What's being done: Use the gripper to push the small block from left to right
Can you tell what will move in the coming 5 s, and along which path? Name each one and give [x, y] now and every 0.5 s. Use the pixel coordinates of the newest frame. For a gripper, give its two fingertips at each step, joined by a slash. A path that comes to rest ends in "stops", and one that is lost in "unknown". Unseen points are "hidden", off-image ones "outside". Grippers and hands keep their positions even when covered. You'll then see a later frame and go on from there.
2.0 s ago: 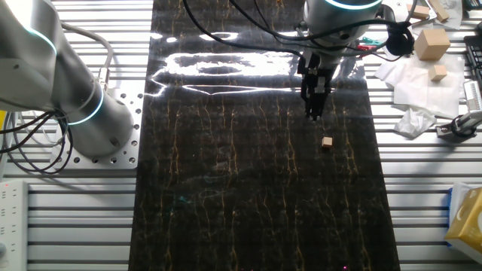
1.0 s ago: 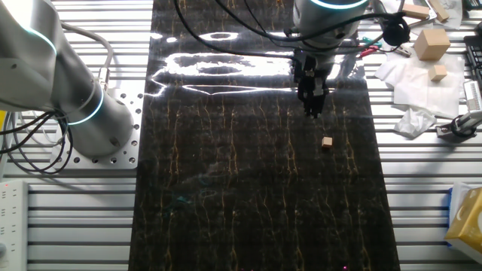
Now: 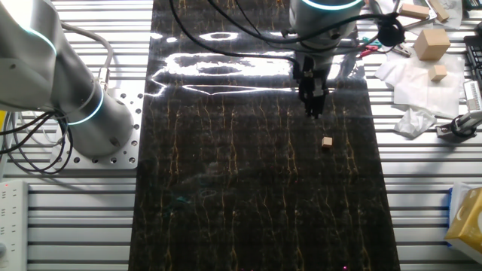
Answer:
gripper: [301, 84]/[309, 114] [307, 88]/[315, 118] [315, 94]/[324, 124] [323, 99]/[333, 129] [331, 106]/[341, 136] [333, 109]/[343, 139] [333, 113]/[343, 144] [334, 119]/[343, 146] [334, 124]/[341, 146] stops

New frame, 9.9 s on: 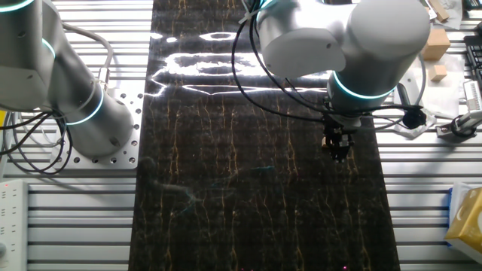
gripper: [327, 127]/[333, 156] [330, 128]/[335, 157] [331, 126]/[335, 155] [330, 124]/[334, 153] [329, 121]/[333, 154] [329, 120]/[333, 156] [328, 119]/[332, 154] [328, 118]/[330, 153] [327, 117]/[329, 152] [326, 115]/[327, 150] [326, 113]/[327, 148]

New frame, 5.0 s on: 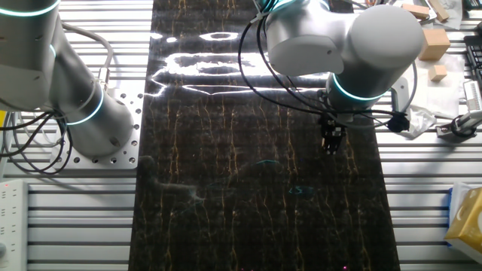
small wooden block: [327, 142] [327, 142] [327, 142] [327, 142] [327, 142] [327, 140] [327, 137] [326, 133] [326, 129] [325, 125] [326, 119]
gripper: [326, 113]/[327, 148] [326, 112]/[327, 148] [326, 112]/[327, 148] [326, 113]/[327, 148] [326, 113]/[327, 148] [328, 110]/[328, 145] [329, 107]/[328, 142] [329, 104]/[328, 139] [329, 100]/[328, 134] [328, 95]/[326, 129] [330, 90]/[327, 124]

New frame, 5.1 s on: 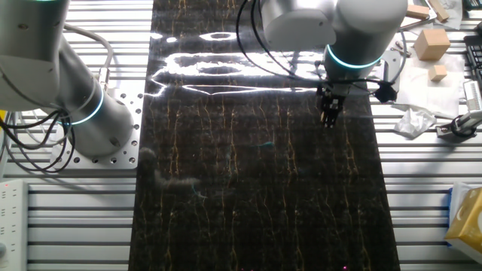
small wooden block: [326, 117] [326, 114] [327, 109] [327, 106] [327, 103] [327, 102] [326, 101] [326, 101] stops
gripper: [330, 90]/[327, 123] [332, 84]/[328, 117] [333, 80]/[328, 113] [334, 76]/[329, 109] [334, 74]/[329, 107] [334, 74]/[329, 107] [333, 73]/[328, 106] [333, 72]/[327, 105] [332, 77]/[327, 103] [332, 72]/[326, 102] [333, 69]/[326, 101]

